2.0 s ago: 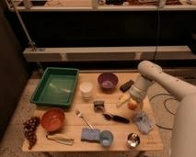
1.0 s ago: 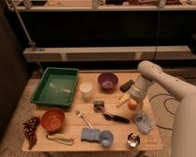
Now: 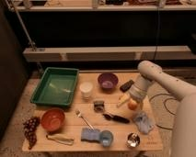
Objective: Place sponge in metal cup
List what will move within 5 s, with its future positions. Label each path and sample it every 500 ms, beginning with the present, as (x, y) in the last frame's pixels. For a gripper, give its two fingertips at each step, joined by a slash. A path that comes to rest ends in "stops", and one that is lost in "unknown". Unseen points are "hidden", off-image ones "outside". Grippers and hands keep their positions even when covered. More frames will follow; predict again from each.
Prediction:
robot's right gripper: (136, 113)/(117, 108) (133, 110)/(115, 107) (117, 106)/(99, 109) (115, 106)/(98, 110) (112, 104)/(96, 110) (93, 104)/(80, 113) (93, 104)/(80, 114) (89, 111)/(79, 131) (88, 114)/(79, 136) (87, 115)/(79, 137) (87, 116)/(79, 138)

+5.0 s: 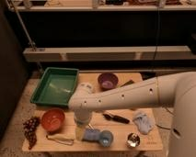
blue sponge: (91, 135) (91, 135) (91, 135) (91, 137) (88, 130) (93, 102) (114, 96) (120, 109) (121, 115) (125, 124) (135, 139)
robot's right gripper: (87, 116)/(79, 138) (87, 120)/(81, 141) (89, 123)/(83, 144) (89, 129)/(85, 142) (84, 126)/(84, 128) (89, 102)/(88, 103) (110, 95)/(109, 96) (116, 109)/(115, 110) (116, 111)/(115, 111) (118, 122)/(117, 122) (131, 135)/(130, 136)

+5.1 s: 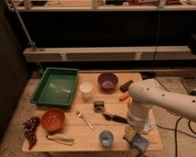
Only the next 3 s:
blue sponge: (137, 141) (135, 144) (135, 143) (134, 140) (133, 138) stops
robot's right gripper: (132, 137)/(131, 137) (131, 141)/(130, 142) (130, 138)/(129, 139) (129, 135)/(128, 136) (129, 131)/(125, 136) (132, 125)/(122, 140) (136, 123)/(123, 140)

